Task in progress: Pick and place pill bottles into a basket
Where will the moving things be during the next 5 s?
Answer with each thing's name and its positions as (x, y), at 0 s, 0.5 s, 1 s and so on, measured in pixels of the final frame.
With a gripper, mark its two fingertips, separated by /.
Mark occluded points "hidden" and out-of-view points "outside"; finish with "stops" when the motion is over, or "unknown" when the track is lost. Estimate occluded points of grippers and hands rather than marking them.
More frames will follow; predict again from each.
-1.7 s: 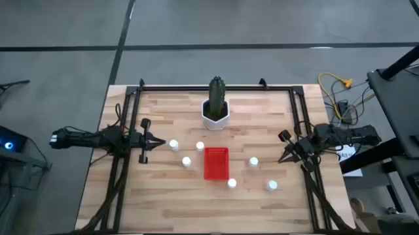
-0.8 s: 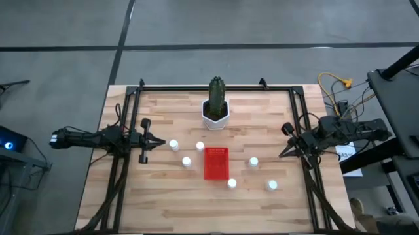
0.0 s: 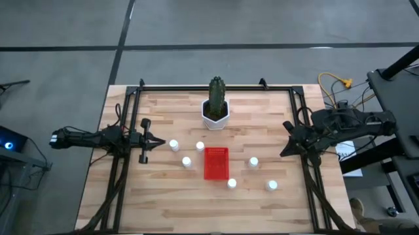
robot's right gripper: (281, 156)/(281, 156) (284, 155)/(284, 155) (284, 164)/(284, 164) (287, 174)/(287, 174) (287, 177)/(287, 177) (285, 178)/(285, 178) (280, 172)/(281, 170) (281, 175)/(283, 168) (279, 177)/(283, 167) (276, 174)/(281, 163) (279, 180)/(288, 167)

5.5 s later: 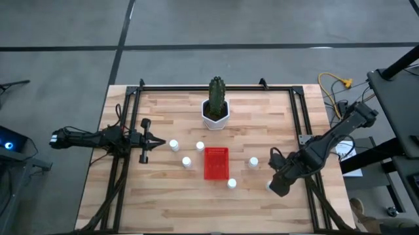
robot's right gripper: (275, 185)/(283, 174) (273, 192)/(278, 178) (272, 192)/(276, 178) (271, 189)/(276, 176) (270, 190)/(275, 177) (271, 192)/(275, 178) (273, 191)/(278, 178) (271, 191)/(276, 178) (270, 192)/(275, 179) (271, 189)/(273, 182) (268, 189)/(270, 183)

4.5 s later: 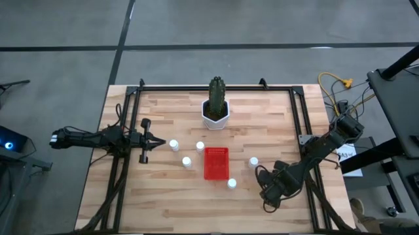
white pill bottle: hidden hidden (247, 168) (237, 159) (225, 150) (220, 152) (219, 153) (220, 154) stops
robot's right gripper: (271, 189)/(273, 182) (268, 189)/(270, 183) (250, 176)/(251, 169) (240, 151)/(241, 145) (228, 150)/(229, 145) (223, 153)/(223, 147) stops

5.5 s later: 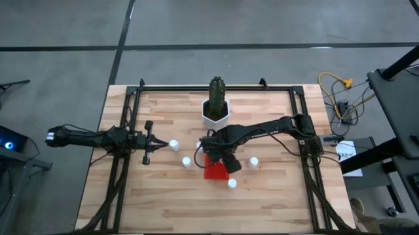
robot's right gripper: (226, 160)/(223, 154) (225, 159)/(223, 154) (226, 158)/(223, 153) (226, 158)/(223, 150) (226, 158)/(223, 150) (226, 158)/(224, 150) (227, 158)/(225, 150) (224, 156)/(221, 148) (228, 155)/(226, 147) (224, 153)/(222, 146) (230, 153)/(228, 148)

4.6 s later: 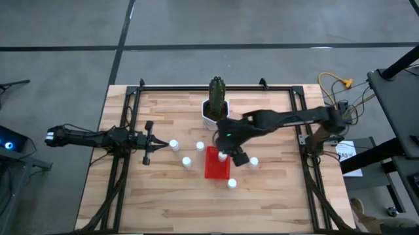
robot's right gripper: (224, 153)/(221, 146) (232, 154)/(230, 149) (236, 152)/(236, 150) (236, 153)/(235, 151) (234, 151)/(234, 150) (234, 152)/(234, 151) (234, 152)/(234, 151) (235, 152)/(234, 151) (233, 151)/(233, 150) (236, 147)/(235, 146) (240, 144)/(240, 143)

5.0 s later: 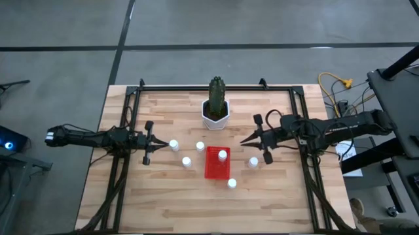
robot's right gripper: (240, 144)/(240, 143) (241, 133)/(241, 132) (241, 126)/(241, 125) (241, 126)/(241, 124) (241, 125)/(242, 118) (241, 125)/(242, 119) (241, 127)/(243, 117) (242, 136)/(243, 124) (250, 137)/(251, 127) stops

